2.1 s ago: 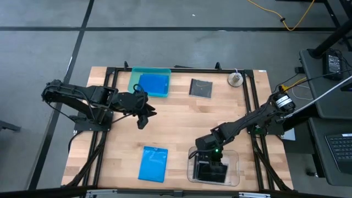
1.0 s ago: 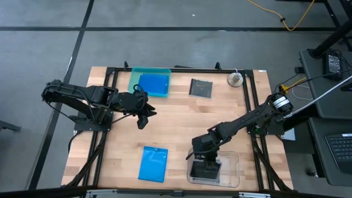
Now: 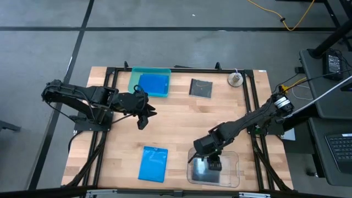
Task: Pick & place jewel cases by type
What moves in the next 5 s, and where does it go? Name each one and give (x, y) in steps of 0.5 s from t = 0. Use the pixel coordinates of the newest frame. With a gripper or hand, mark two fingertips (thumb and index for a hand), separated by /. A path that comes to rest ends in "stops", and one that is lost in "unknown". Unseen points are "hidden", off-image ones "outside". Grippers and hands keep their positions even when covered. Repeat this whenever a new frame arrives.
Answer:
robot's left gripper: (155, 110)/(156, 113) (155, 110)/(156, 113) (158, 105)/(159, 109) (165, 96)/(167, 99) (166, 86)/(169, 89) stops
robot's right gripper: (211, 164)/(211, 158) (206, 127)/(207, 120) (204, 100)/(206, 94) (211, 79)/(212, 78) (207, 83)/(207, 83) (203, 89)/(203, 89) (202, 93)/(202, 93) (199, 101)/(199, 101) (208, 84)/(208, 84) (217, 74)/(217, 74) (211, 85)/(211, 85)

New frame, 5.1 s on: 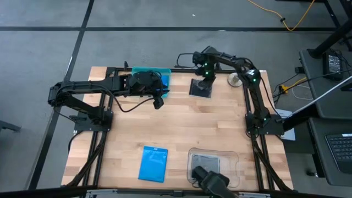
hand on the left: outside outside outside outside outside outside outside outside (169, 166)/(174, 158) (167, 172)/(172, 165) outside
robot's left gripper: (168, 87)/(169, 90) (168, 88)/(169, 91) (168, 88)/(169, 91) (175, 80)/(176, 82) (191, 82)/(191, 82) (188, 89)/(188, 89) (194, 101)/(194, 101) (196, 62)/(196, 62) (186, 55)/(186, 55) (187, 60)/(187, 60) (193, 61)/(193, 61)
robot's right gripper: (210, 87)/(210, 87) (208, 91)/(208, 91) (210, 92)/(210, 92) (205, 78)/(205, 78) (219, 81)/(219, 81) (219, 82)/(219, 82) (215, 81)/(216, 81) (211, 84)/(212, 83) (212, 84)/(212, 83) (211, 83)/(211, 83) (218, 81)/(218, 81)

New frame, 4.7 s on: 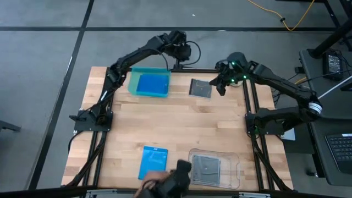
black CD jewel case: (206, 169) (206, 169) (206, 169) (206, 169) (201, 166) (196, 163) (192, 161) (189, 160) stops
black CD jewel case: (201, 89) (201, 89) (201, 89) (201, 89) (201, 89) (200, 89) (199, 90) (198, 92) (198, 105) (195, 109) (195, 108)
clear plastic bin: (214, 168) (214, 168) (214, 168) (214, 168) (208, 164) (202, 161) (198, 159) (195, 158) stops
robot's left gripper: (189, 59)/(189, 59) (192, 62)/(192, 62) (189, 68)/(189, 68) (188, 68)/(188, 68) (190, 67)/(190, 67) (190, 67)/(190, 67) (190, 66)/(190, 66) (190, 66)/(190, 66) (190, 66)/(190, 66) (189, 65)/(189, 65) (177, 82)/(177, 83)
robot's right gripper: (209, 84)/(209, 84) (215, 75)/(215, 75) (201, 91)/(201, 91) (219, 100)/(219, 100) (216, 87)/(216, 87) (214, 82)/(214, 82) (208, 83)/(208, 83) (207, 86)/(207, 86) (208, 103)/(208, 103) (204, 97)/(204, 97) (216, 94)/(216, 94)

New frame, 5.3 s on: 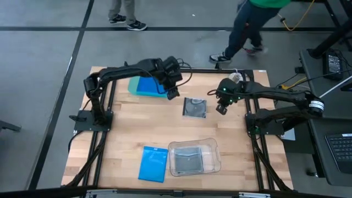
black CD jewel case: (195, 108) (195, 108) (195, 108) (194, 108) (194, 108) (195, 108) (196, 108) (197, 107) (199, 105) (201, 105) (201, 105)
robot's left gripper: (179, 94)/(179, 95) (181, 102)/(184, 106) (182, 102)/(188, 106) (181, 102)/(187, 106) (180, 103)/(186, 107) (182, 109)/(188, 112) (187, 105)/(193, 109) (189, 104)/(194, 107) (191, 101)/(196, 106) (195, 99)/(199, 105) (195, 100)/(199, 106)
robot's right gripper: (218, 103)/(218, 102) (216, 105)/(216, 105) (211, 109)/(211, 109) (211, 111)/(211, 111) (206, 113)/(206, 113) (206, 113)/(206, 113) stops

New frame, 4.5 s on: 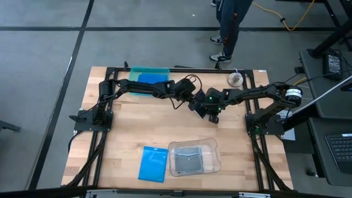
black CD jewel case: (201, 105) (201, 105) (202, 105) (203, 108) (203, 111) (203, 111) (207, 107) (210, 104) (209, 108) (197, 104) (193, 103)
hand on the right: outside outside outside outside outside outside (235, 15)/(237, 28) (230, 7)/(230, 16) (224, 11)/(225, 18) outside (227, 6)/(229, 10)
robot's left gripper: (195, 99)/(199, 105) (195, 100)/(199, 106) (197, 101)/(200, 108) (195, 106)/(199, 111) (194, 112)/(198, 116) (194, 113)/(199, 116) (200, 107)/(204, 110) (211, 100)/(215, 104) (202, 106)/(206, 109) (192, 109)/(197, 112) (192, 103)/(197, 107)
robot's right gripper: (208, 115)/(208, 115) (208, 115)/(208, 115) (209, 116)/(209, 115) (210, 116)/(210, 116) (215, 117)/(215, 117) (214, 116)/(214, 116) (215, 116)/(215, 116) (213, 115)/(213, 115) (217, 116)/(217, 116) (214, 112)/(215, 112) (214, 112)/(214, 112)

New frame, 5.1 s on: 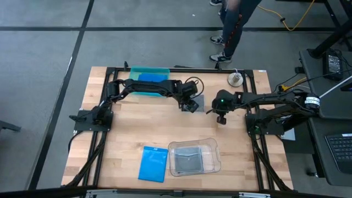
black CD jewel case: (193, 103) (193, 103) (193, 103) (193, 103) (194, 103) (196, 99) stops
hand on the right: (227, 6)/(229, 10) (237, 8)/(241, 13) (248, 10)/(254, 15) outside outside outside outside outside outside outside outside
robot's left gripper: (188, 103)/(193, 107) (182, 104)/(188, 107) (180, 102)/(186, 106) (179, 104)/(186, 106) (182, 107)/(189, 108) (185, 101)/(191, 104) (188, 100)/(194, 102) (192, 107)/(198, 109) (196, 103)/(201, 105) (196, 98)/(201, 100) (191, 101)/(197, 102)
robot's right gripper: (213, 111)/(213, 111) (212, 109)/(212, 108) (207, 106)/(207, 105) (205, 106)/(205, 106) stops

